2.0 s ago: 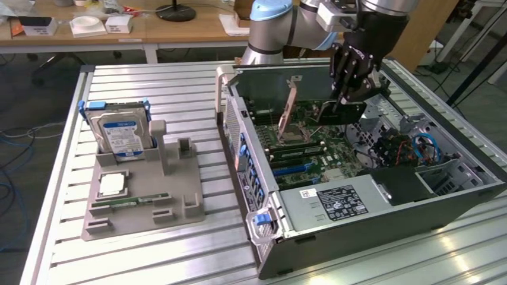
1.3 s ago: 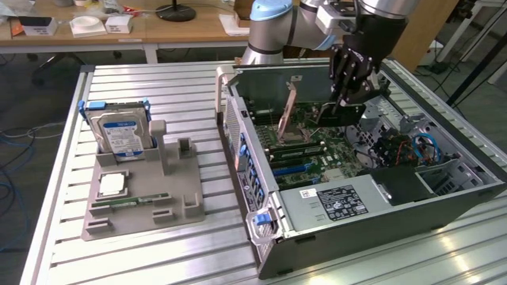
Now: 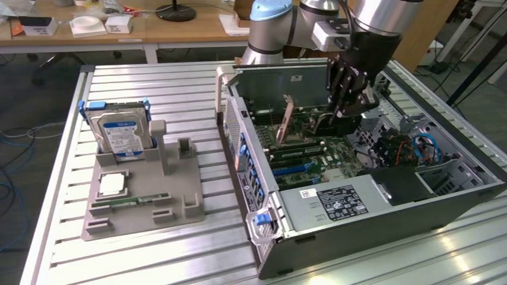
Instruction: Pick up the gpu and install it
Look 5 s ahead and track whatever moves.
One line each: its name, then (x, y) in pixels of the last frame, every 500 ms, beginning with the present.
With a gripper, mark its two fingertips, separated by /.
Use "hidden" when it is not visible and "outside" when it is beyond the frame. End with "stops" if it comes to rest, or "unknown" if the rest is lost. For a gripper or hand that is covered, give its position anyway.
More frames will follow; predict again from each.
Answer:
graphics card with metal bracket: (317, 126) (316, 127) (314, 130) (311, 134) (306, 138) (304, 141) (304, 144) (303, 147) stops
gripper: (331, 117)/(335, 122) (331, 117)/(335, 123) (330, 119)/(334, 125) (324, 123)/(328, 129) (318, 127)/(322, 133) (316, 131)/(320, 137) (315, 134)/(318, 140) (314, 138)/(317, 144) stops

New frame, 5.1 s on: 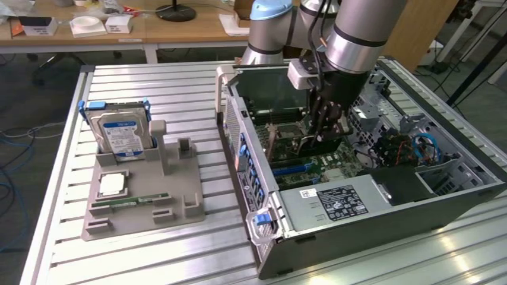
graphics card with metal bracket: (303, 149) (301, 150) (299, 152) (298, 153) (297, 154) (296, 155) (295, 156) (294, 157) stops
gripper: (313, 139)/(316, 145) (312, 141)/(315, 147) (308, 143)/(312, 149) (306, 146)/(309, 152) (305, 146)/(308, 152) (305, 147)/(308, 153) (304, 148)/(307, 154) (302, 149)/(305, 155) (301, 151)/(304, 157) stops

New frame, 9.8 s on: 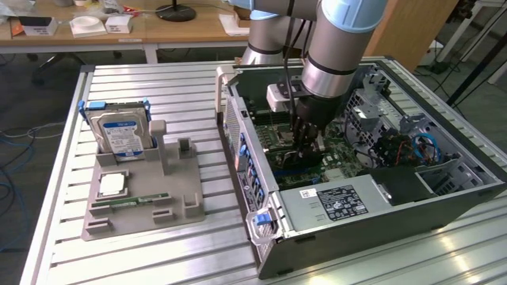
gripper: (296, 154)/(299, 160) (296, 154)/(299, 160) (296, 154)/(299, 160) (296, 155)/(299, 161) (296, 155)/(298, 161) (295, 156)/(298, 162) (295, 156)/(298, 162) (295, 156)/(298, 162) (294, 154)/(299, 165) (293, 150)/(301, 167) (296, 143)/(304, 160)

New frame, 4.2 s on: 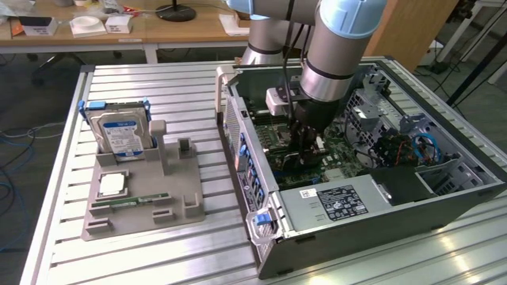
gripper: (294, 152)/(300, 166) (294, 147)/(302, 164) (297, 140)/(305, 157) (297, 140)/(305, 157) (298, 143)/(303, 154) (299, 147)/(301, 151) (300, 149)/(300, 149) stops

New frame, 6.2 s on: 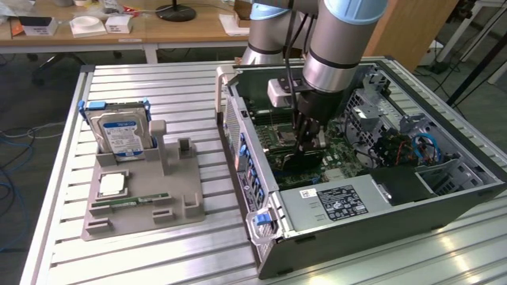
gripper: (299, 153)/(299, 154) (299, 154)/(299, 154) (299, 154)/(299, 155) (299, 155)/(299, 155) (298, 155)/(299, 155) (299, 155)/(299, 155) (299, 154)/(299, 154) (300, 149)/(300, 150) (301, 144)/(301, 144) stops

